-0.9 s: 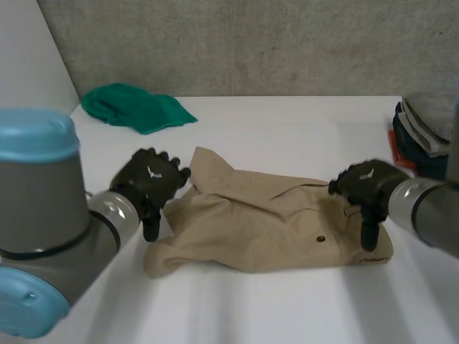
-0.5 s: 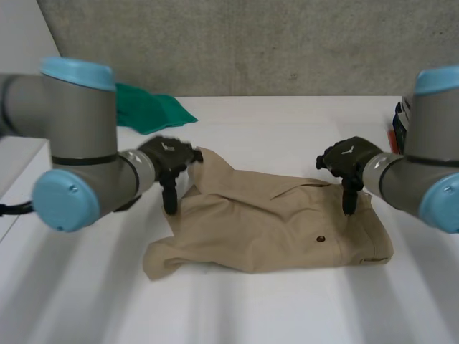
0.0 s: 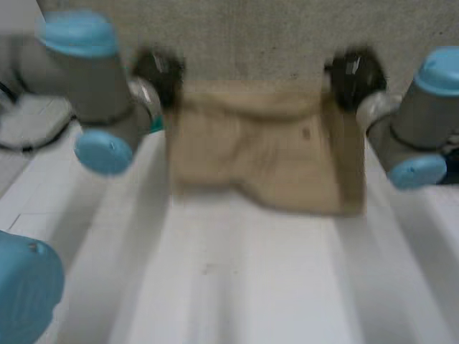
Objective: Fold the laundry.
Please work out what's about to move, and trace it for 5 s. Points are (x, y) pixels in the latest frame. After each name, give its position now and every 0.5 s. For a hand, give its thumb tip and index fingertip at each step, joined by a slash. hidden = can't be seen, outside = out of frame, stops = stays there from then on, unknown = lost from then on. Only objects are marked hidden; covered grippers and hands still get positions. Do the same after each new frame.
khaki shorts: (264, 147) (242, 156) (237, 171) (240, 178) (240, 179) (246, 180) (253, 169) (257, 140) (262, 110) (259, 206) (269, 221)
left gloved robot hand: (169, 106)/(178, 96) (164, 140)/(172, 130) (161, 187)/(171, 162) (153, 210)/(168, 174) (156, 223)/(175, 185) (169, 220)/(188, 191) (171, 188)/(185, 171) (165, 146)/(176, 133) (159, 103)/(168, 95) (155, 267)/(186, 232) (172, 213)/(197, 178)
right gloved robot hand: (344, 107)/(333, 93) (330, 139)/(321, 125) (333, 185)/(323, 169) (340, 211)/(328, 193) (341, 215)/(329, 198) (345, 216)/(333, 199) (350, 197)/(339, 181) (352, 149)/(342, 133) (354, 101)/(345, 85) (376, 239)/(358, 223) (381, 249)/(359, 227)

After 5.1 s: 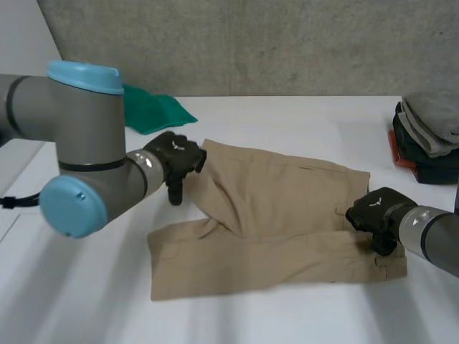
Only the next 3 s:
khaki shorts: (271, 224) (271, 224) (267, 221) (265, 221) (266, 221) (268, 224) (271, 239)
left gloved robot hand: (176, 202)/(199, 168) (196, 196)/(215, 174) (161, 203)/(178, 183) (166, 252)/(191, 209) (184, 258)/(204, 230) (178, 270)/(199, 244) (151, 312)/(181, 281)
right gloved robot hand: (382, 251)/(359, 228) (385, 259)/(362, 236) (381, 262)/(358, 237) (373, 247)/(351, 223) (379, 252)/(357, 229) (387, 269)/(361, 246) (407, 307)/(375, 287)

